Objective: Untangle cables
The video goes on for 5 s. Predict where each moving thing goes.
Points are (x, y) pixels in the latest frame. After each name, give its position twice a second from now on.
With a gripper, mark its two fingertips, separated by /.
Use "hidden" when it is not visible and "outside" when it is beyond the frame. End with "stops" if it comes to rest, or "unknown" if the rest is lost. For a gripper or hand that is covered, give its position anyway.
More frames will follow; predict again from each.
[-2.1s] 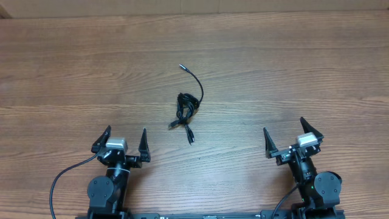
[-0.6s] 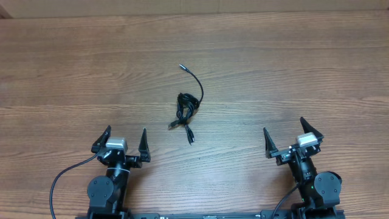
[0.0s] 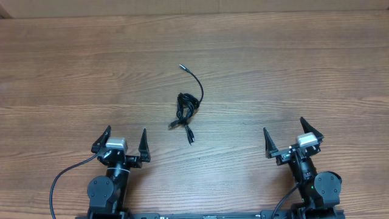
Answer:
robot's left gripper: (112, 127)/(144, 129) (112, 127)/(144, 129) (112, 127)/(144, 129) (112, 127)/(144, 129) (112, 127)/(144, 129) (112, 127)/(144, 129) (112, 127)/(144, 129) (111, 127)/(144, 129) (112, 127)/(144, 129) (104, 129)/(138, 130) (107, 123)/(141, 125)

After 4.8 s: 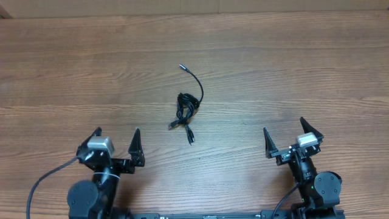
robot's left gripper: (102, 127)/(137, 129) (111, 113)/(145, 115) (127, 100)/(160, 101) (151, 98)/(180, 101) (156, 105)/(182, 107) (157, 104)/(184, 102) (160, 103)/(184, 94) (159, 99)/(184, 90) (163, 101)/(190, 94) (166, 105)/(190, 97) (176, 102)/(185, 99)

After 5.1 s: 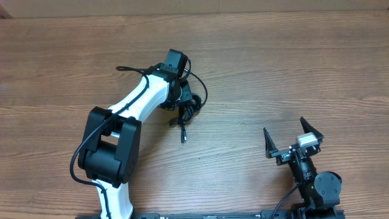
tangled black cable bundle: (190, 106) (190, 107) (191, 109) (184, 115) (165, 113) (151, 122) (152, 127) (159, 129) (173, 124) (192, 121) (221, 119)
robot's left gripper: (177, 102)/(184, 100) (178, 102)/(185, 100) (187, 102)/(187, 102) (173, 113)/(173, 113) (153, 98)/(153, 98) (134, 114)/(134, 113) (133, 124)/(134, 124) (147, 122)/(147, 122) (158, 120)/(158, 119) (176, 117)/(176, 117) (215, 112)/(215, 111)
robot's right gripper: (266, 129)/(299, 119) (266, 129)/(299, 119) (266, 129)/(299, 119) (266, 129)/(299, 119) (266, 129)/(299, 119) (266, 129)/(299, 119) (261, 131)/(289, 121) (250, 143)/(269, 129) (255, 146)/(279, 130) (251, 144)/(273, 126) (249, 148)/(269, 125)

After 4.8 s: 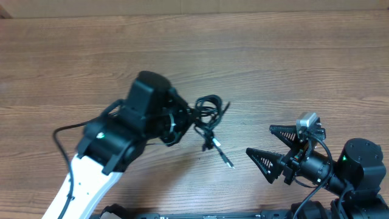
tangled black cable bundle: (209, 119) (239, 119) (252, 121) (261, 125) (264, 130) (255, 130) (251, 127) (257, 127) (265, 128) (269, 129) (266, 127)
robot's left gripper: (198, 114)/(198, 114) (230, 113)/(231, 113) (240, 113)/(241, 113) (253, 117)/(254, 117) (254, 118)/(254, 118) (249, 119)/(249, 119) (242, 115)/(242, 115) (246, 110)/(246, 110) (256, 115)/(256, 115) (261, 117)/(261, 116) (257, 110)/(257, 110)
robot's right gripper: (249, 149)/(269, 128) (248, 149)/(268, 126) (245, 161)/(261, 132) (246, 166)/(255, 141) (251, 151)/(251, 151) (251, 150)/(251, 150) (248, 156)/(257, 138) (247, 161)/(259, 138) (251, 151)/(255, 144) (253, 147)/(253, 147) (253, 144)/(253, 144)

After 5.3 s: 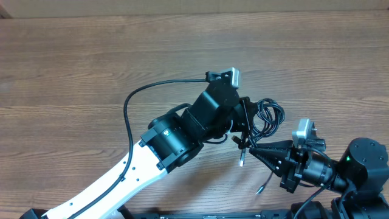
tangled black cable bundle: (262, 126) (257, 125) (249, 122) (246, 122) (252, 124) (258, 131) (261, 132) (261, 134) (258, 132) (261, 125) (265, 119)
robot's left gripper: (255, 107)/(255, 107) (249, 107)/(249, 107) (233, 107)/(233, 106) (236, 107)/(236, 107) (238, 109)/(238, 109) (245, 118)/(245, 117) (248, 121)/(248, 121) (250, 124)/(250, 124) (237, 119)/(237, 119) (240, 110)/(240, 110) (258, 102)/(258, 101)
robot's right gripper: (251, 148)/(251, 148) (255, 139)/(255, 139) (253, 138)/(275, 125) (253, 143)/(276, 128) (254, 143)/(278, 128) (256, 141)/(281, 127) (271, 133)/(300, 133) (280, 129)/(310, 136) (281, 129)/(312, 136) (270, 126)/(297, 128) (265, 128)/(292, 127)

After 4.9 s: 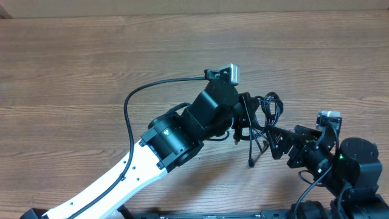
tangled black cable bundle: (263, 120) (271, 117) (269, 114) (255, 112) (261, 123) (269, 140) (269, 141) (259, 142) (246, 143) (243, 148) (240, 153)
robot's left gripper: (257, 103)/(257, 103) (260, 98)/(260, 98) (265, 94)/(266, 94) (244, 92)/(244, 92) (263, 110)/(263, 110) (279, 133)/(280, 133) (261, 114)/(280, 138) (211, 104)/(240, 109) (213, 129)/(228, 135) (219, 137)/(226, 142) (216, 135)/(231, 149)
robot's right gripper: (267, 127)/(294, 127) (258, 138)/(283, 129) (256, 145)/(283, 132) (264, 139)/(293, 132) (263, 134)/(291, 129) (266, 134)/(280, 130) (273, 132)/(273, 132) (272, 134)/(273, 134) (256, 139)/(256, 138) (252, 146)/(252, 145) (252, 147)/(252, 146)

